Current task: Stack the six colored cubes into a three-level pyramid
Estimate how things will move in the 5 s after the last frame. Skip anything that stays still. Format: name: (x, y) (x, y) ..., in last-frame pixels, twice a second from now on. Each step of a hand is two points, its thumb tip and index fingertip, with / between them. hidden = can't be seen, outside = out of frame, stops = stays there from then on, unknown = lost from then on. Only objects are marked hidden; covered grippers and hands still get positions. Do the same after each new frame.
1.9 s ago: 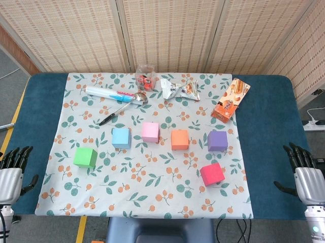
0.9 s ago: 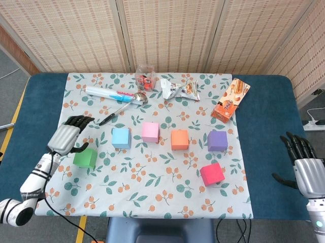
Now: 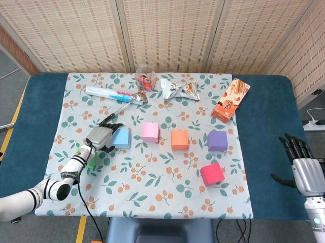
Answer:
light blue cube: (121, 138) (126, 134) (134, 131) stops
left robot hand: (114, 147)/(123, 125) (120, 142)/(126, 123) (128, 137)/(136, 119) (129, 137)/(138, 119) (130, 137)/(138, 119) (131, 138)/(139, 118) (125, 135)/(133, 112) (104, 140)/(116, 114) (99, 146)/(114, 115) stops
right robot hand: (271, 175)/(279, 137) (272, 175)/(281, 137) (274, 175)/(283, 137) (275, 175)/(285, 137) (276, 175)/(286, 138) (277, 175)/(287, 138) (265, 173)/(269, 135) (209, 162)/(199, 128) (188, 152)/(179, 123) (182, 150)/(176, 126) (177, 143)/(174, 122)

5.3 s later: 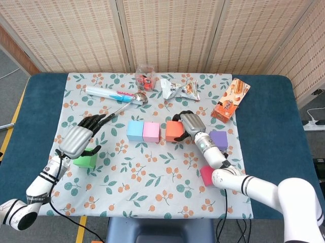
orange cube: (174, 131) (169, 132) (168, 132) (166, 133) stops
left robot hand: (100, 146)/(114, 115) (101, 146)/(114, 115) (101, 147)/(114, 115) (102, 147)/(113, 118) (103, 147)/(113, 120) (103, 148)/(113, 121) (104, 148)/(113, 121) (101, 148)/(110, 121) (85, 152)/(92, 125) (76, 167)/(84, 142) (80, 166)/(88, 144)
right robot hand: (175, 139)/(173, 119) (169, 139)/(167, 120) (168, 139)/(165, 120) (166, 140)/(164, 121) (166, 140)/(163, 122) (165, 141)/(163, 122) (166, 142)/(161, 119) (172, 141)/(167, 111) (205, 137)/(202, 102) (240, 150)/(241, 113) (244, 157)/(245, 120)

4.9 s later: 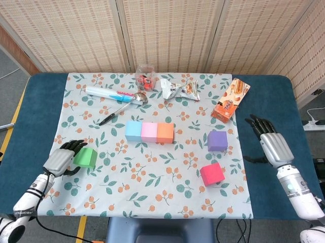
green cube: (85, 157) (86, 156) (103, 134) (123, 124) (135, 125) (138, 126) stops
left robot hand: (80, 167)/(87, 144) (83, 164)/(89, 146) (99, 141)/(109, 121) (119, 131)/(125, 112) (132, 132)/(138, 112) (136, 132)/(142, 113) stops
right robot hand: (244, 157)/(245, 119) (244, 158)/(246, 120) (250, 158)/(254, 120) (256, 159)/(263, 120) (259, 159)/(266, 120) (261, 159)/(268, 120) stops

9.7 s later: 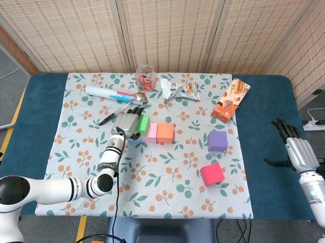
left robot hand: (139, 134)/(144, 108) (137, 133)/(144, 106) (134, 132)/(144, 107) (136, 132)/(147, 111) (141, 131)/(150, 113) (141, 131)/(149, 113) (141, 132)/(149, 114) (141, 133)/(149, 115) (141, 133)/(149, 115) (141, 135)/(151, 111) (134, 131)/(143, 105)
right robot hand: (264, 159)/(271, 121) (263, 157)/(269, 119) (267, 156)/(276, 117) (271, 158)/(282, 119) (271, 158)/(282, 120) (271, 158)/(281, 120) (271, 158)/(281, 120) (271, 158)/(281, 120) (271, 158)/(281, 120) (271, 158)/(281, 120) (270, 159)/(278, 120)

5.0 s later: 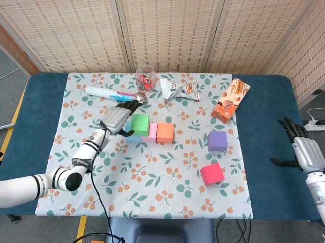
purple cube: (217, 141) (217, 141) (217, 141) (217, 141) (212, 135) (193, 128) (169, 129) (163, 127) (160, 126) (158, 126) (157, 126)
left robot hand: (134, 131)/(142, 104) (96, 135)/(101, 111) (77, 144)/(81, 121) (79, 146)/(83, 123) (81, 148)/(86, 125) (82, 151)/(87, 129) (82, 154)/(88, 132) (82, 156)/(88, 134) (83, 157)/(89, 135) stops
right robot hand: (270, 159)/(278, 120) (242, 155)/(242, 121) (222, 151)/(218, 119) (220, 150)/(218, 125) (215, 144)/(213, 123) (196, 137)/(193, 115) (172, 137)/(169, 116) (165, 136)/(163, 115) (161, 134)/(161, 113) stops

